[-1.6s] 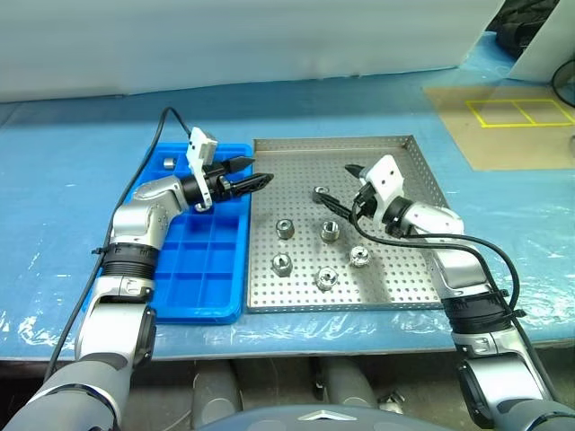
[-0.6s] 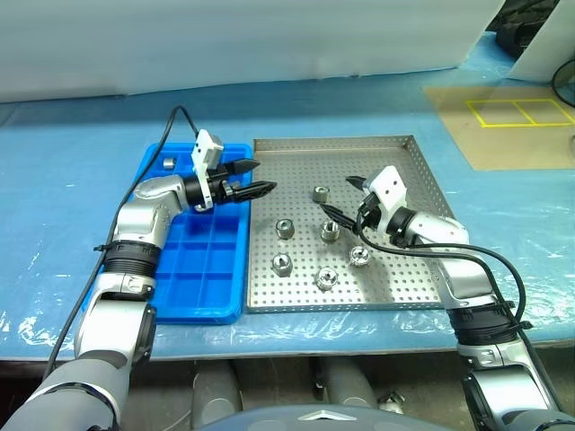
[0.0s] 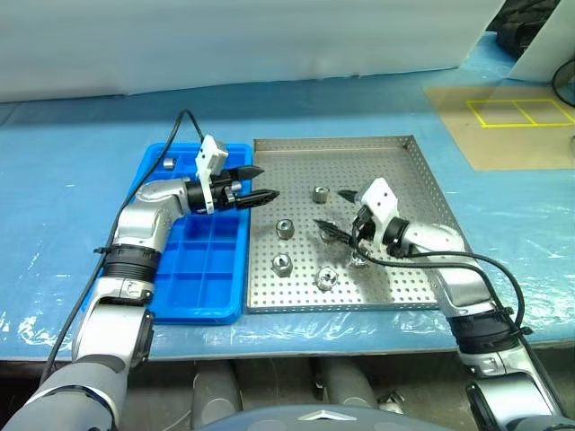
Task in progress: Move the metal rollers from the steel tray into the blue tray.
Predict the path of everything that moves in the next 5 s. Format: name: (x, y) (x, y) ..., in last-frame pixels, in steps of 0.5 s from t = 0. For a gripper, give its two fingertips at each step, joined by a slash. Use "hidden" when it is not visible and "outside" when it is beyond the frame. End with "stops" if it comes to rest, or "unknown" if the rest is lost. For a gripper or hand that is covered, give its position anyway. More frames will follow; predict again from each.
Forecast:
metal roller: (331, 231) (327, 230) (323, 229) (317, 228) (315, 223) (300, 202) (210, 207) (160, 223) (158, 234) (163, 240) hidden
metal roller: (285, 229) (282, 230) (280, 231) (274, 232) (270, 232) (275, 231) (297, 230) (310, 231) (311, 231) (305, 231) (289, 230)
metal roller: (282, 264) (279, 264) (276, 265) (272, 266) (269, 268) (271, 268) (288, 268) (299, 266) (302, 265) (297, 265) (283, 265)
metal roller: (359, 257) (356, 256) (353, 254) (348, 253) (344, 252) (345, 253) (365, 262) (375, 268) (377, 269) (373, 266) (360, 259)
metal roller: (327, 278) (324, 278) (321, 278) (317, 277) (314, 277) (315, 278) (333, 283) (344, 286) (347, 286) (342, 285) (327, 280)
left gripper: (265, 171)/(279, 193) (296, 189)/(309, 215) (327, 207)/(339, 236) (327, 214)/(337, 242) (329, 217)/(334, 236) (316, 195)/(321, 212) (223, 196)/(233, 212) (170, 211)/(183, 222) (170, 214)/(185, 227) (202, 205)/(218, 223) (262, 193)/(272, 213)
right gripper: (337, 192)/(313, 220) (365, 202)/(337, 228) (392, 211)/(361, 236) (407, 216)/(373, 238) (409, 211)/(373, 234) (379, 192)/(347, 220) (292, 183)/(274, 219) (242, 182)/(236, 222) (246, 185)/(241, 224) (280, 187)/(268, 223) (339, 195)/(315, 223)

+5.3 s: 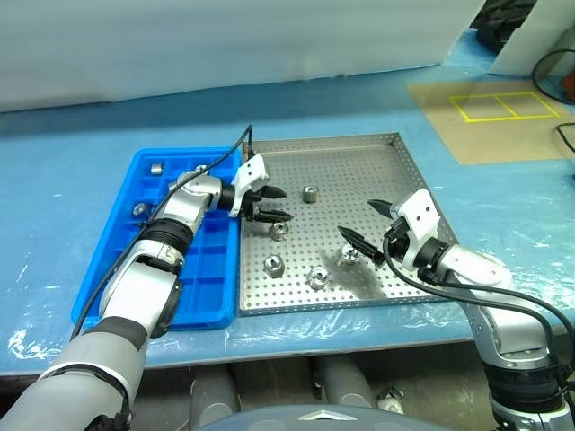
metal roller: hidden hidden hidden hidden hidden (123, 267) (139, 256) (155, 245) hidden (162, 239) hidden
metal roller: (279, 231) (271, 229) (263, 227) (252, 219) (237, 207) (223, 195) (200, 204) (189, 212) (192, 215) (195, 220) (194, 220)
metal roller: (310, 194) (305, 194) (299, 194) (301, 194) (305, 194) (309, 194) hidden hidden hidden hidden (333, 198)
metal roller: (274, 265) (270, 266) (266, 267) (267, 267) (270, 266) (273, 266) (285, 266) (298, 267) stops
metal roller: (349, 254) (345, 252) (340, 251) (341, 251) (345, 253) (350, 254) (362, 260) (375, 267) stops
metal roller: (318, 277) (314, 276) (310, 275) (311, 275) (314, 276) (317, 277) (330, 281) (343, 286) stops
left gripper: (287, 195)/(294, 217) (284, 205)/(286, 229) (280, 215)/(278, 240) (270, 211)/(269, 234) (255, 199)/(256, 219) (239, 187)/(243, 204) (214, 191)/(220, 208) (202, 197)/(212, 213) (204, 198)/(215, 212) (210, 178)/(226, 200) (247, 151)/(265, 177)
right gripper: (367, 201)/(338, 226) (371, 201)/(340, 226) (374, 201)/(342, 225) (363, 194)/(333, 220) (345, 183)/(318, 212) (326, 172)/(303, 204) (287, 167)/(272, 204) (261, 176)/(252, 215) (259, 181)/(254, 221) (264, 179)/(259, 218) (309, 160)/(294, 195)

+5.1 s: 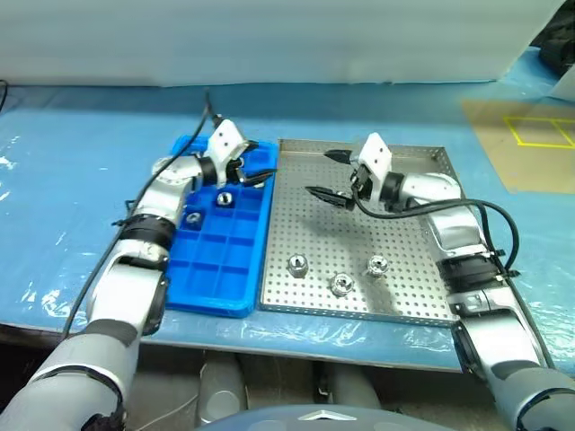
metal roller: hidden (127, 263) (101, 287) (100, 288) (100, 290) (98, 291) (103, 284) (139, 257) (157, 243) (168, 236) hidden
metal roller: (193, 220) (163, 234) (140, 251) (139, 252) (138, 253) (137, 253) hidden (185, 224) (194, 220) (206, 215) hidden
metal roller: (333, 198) (311, 195) (292, 195) (287, 196) (282, 196) (279, 195) (274, 175) (234, 176) (177, 226) (165, 262) (168, 268)
metal roller: (297, 265) (276, 264) (260, 268) (259, 268) (257, 268) (257, 268) (263, 269) (286, 267) (299, 267) (307, 267) (306, 266)
metal roller: (377, 266) (352, 254) (332, 249) (331, 249) (330, 249) (329, 249) (337, 251) (365, 260) (376, 266) hidden hidden
metal roller: (341, 285) (321, 277) (305, 276) (304, 276) (303, 276) (302, 276) (308, 277) (331, 282) (344, 286) (352, 289) (350, 287)
left gripper: (259, 145)/(277, 171) (313, 159)/(329, 186) (308, 171)/(324, 191) (299, 177)/(313, 193) (290, 184)/(302, 194) (287, 183)/(298, 193) (287, 163)/(295, 179) (248, 162)/(258, 180) (191, 208)/(203, 226) (179, 244)/(191, 261) (200, 242)/(210, 264)
right gripper: (323, 154)/(305, 188) (386, 186)/(355, 213) (400, 191)/(365, 215) (395, 190)/(360, 215) (390, 188)/(356, 214) (385, 185)/(351, 211) (358, 159)/(329, 191) (300, 152)/(282, 189) (246, 159)/(237, 200) (230, 169)/(225, 210) (249, 179)/(245, 219)

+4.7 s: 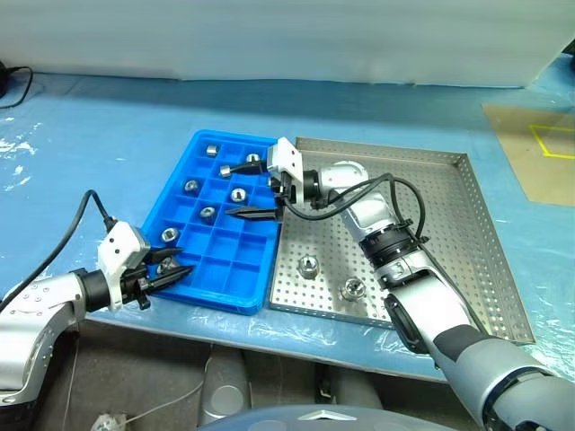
metal roller: (171, 235) hidden hidden hidden hidden hidden hidden (155, 242) (158, 240) hidden hidden
metal roller: (208, 215) hidden hidden hidden hidden hidden hidden (194, 220) (197, 218) hidden hidden
metal roller: (167, 268) (169, 268) (171, 269) (168, 273) (167, 273) (167, 274) (169, 273) (171, 272) (174, 270) (164, 277) (157, 283)
metal roller: (309, 267) (304, 265) (298, 263) (295, 262) (294, 260) (288, 254) (261, 223) (241, 202) (246, 224) (239, 226) (233, 228)
metal roller: hidden hidden (377, 263) (374, 262) (371, 263) (369, 263) hidden hidden (376, 267) (367, 261) (354, 251)
metal roller: (353, 289) (347, 286) (342, 283) (337, 283) (333, 284) (331, 285) (334, 286) (337, 286) (339, 286) (330, 283) (324, 281)
left gripper: (183, 250)/(195, 267) (211, 236)/(221, 263) (240, 223)/(246, 259) (253, 236)/(257, 274) (250, 237)/(255, 273) (236, 228)/(243, 264) (204, 208)/(217, 239) (181, 191)/(197, 220) (195, 189)/(209, 220) (240, 198)/(249, 228) (253, 197)/(260, 227)
right gripper: (228, 171)/(225, 212) (263, 184)/(258, 223) (298, 198)/(292, 234) (304, 225)/(301, 258) (294, 242)/(294, 267) (283, 246)/(285, 268) (258, 215)/(257, 236) (241, 189)/(236, 212) (249, 185)/(242, 217) (320, 217)/(310, 250) (340, 231)/(330, 260)

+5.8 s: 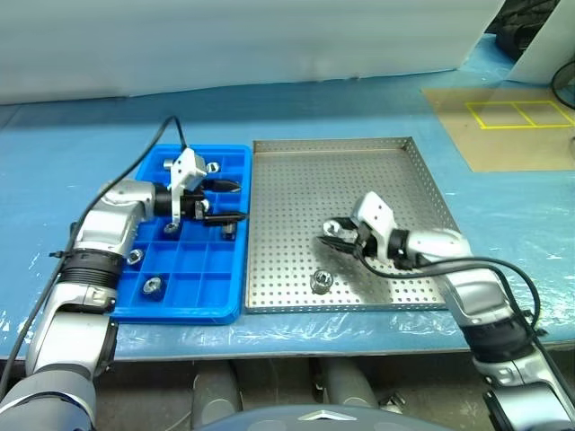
metal roller: (135, 257) (155, 244) (172, 235) (174, 233) (175, 232) hidden hidden hidden hidden hidden (168, 236)
metal roller: (172, 230) (193, 221) (209, 214) (211, 213) (213, 212) hidden hidden (178, 226) (178, 226) hidden (206, 215)
metal roller: (153, 286) (171, 275) (184, 265) (186, 263) (187, 261) (161, 278) (153, 284) (156, 283) (156, 283) (156, 283) (179, 269)
metal roller: (229, 230) hidden hidden hidden (265, 221) (241, 228) hidden (233, 228) (233, 228) (234, 230) (255, 225)
metal roller: (332, 229) (252, 230) (216, 239) (221, 241) (225, 243) (199, 255) (189, 260) hidden hidden hidden (219, 248)
metal roller: (322, 281) (337, 287) (347, 292) (349, 291) (350, 291) (329, 284) (321, 280) (324, 279) (324, 273) (293, 220) (257, 240)
left gripper: (242, 187)/(248, 215) (177, 205)/(192, 236) (155, 221)/(174, 254) (171, 215)/(189, 246) (193, 206)/(211, 235) (267, 218)/(272, 249) (281, 225)/(282, 257) (267, 235)/(270, 267) (265, 237)/(270, 270) (246, 224)/(251, 257) (192, 225)/(207, 258)
right gripper: (327, 220)/(317, 237) (245, 221)/(241, 243) (211, 223)/(207, 250) (219, 211)/(214, 243) (234, 187)/(229, 223) (325, 217)/(319, 254) (320, 257)/(311, 291) (315, 262)/(310, 293) (312, 262)/(309, 284) (279, 210)/(275, 230) (239, 236)/(244, 256)

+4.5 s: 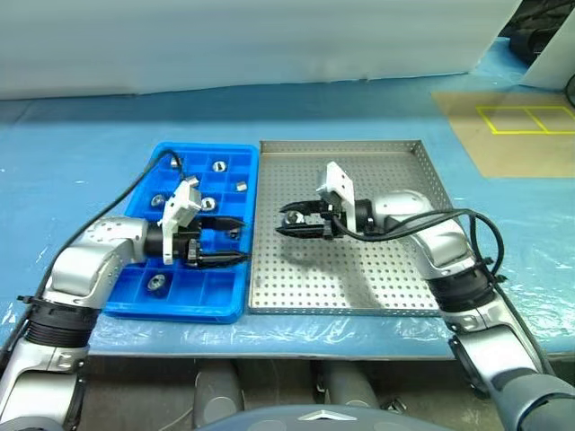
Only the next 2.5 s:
metal roller: hidden (168, 236) (182, 229) (181, 231) hidden (148, 246)
metal roller: hidden (206, 215) (220, 211) (219, 211) hidden hidden
metal roller: (156, 283) (179, 269) (194, 260) (191, 262) (178, 268) hidden
metal roller: (234, 230) (255, 225) hidden hidden (253, 226) (243, 227)
metal roller: hidden (219, 248) (231, 243) (228, 244) (213, 249) (205, 253)
metal roller: (293, 220) (257, 240) (245, 262) (247, 277) (238, 281) (230, 284)
left gripper: (246, 224)/(251, 257) (192, 225)/(207, 258) (183, 230)/(202, 262) (208, 210)/(224, 241) (264, 175)/(279, 200) (293, 161)/(310, 184)
right gripper: (279, 210)/(275, 230) (239, 236)/(244, 256) (228, 252)/(234, 271) (249, 218)/(252, 242) (308, 161)/(293, 175) (341, 135)/(320, 144)

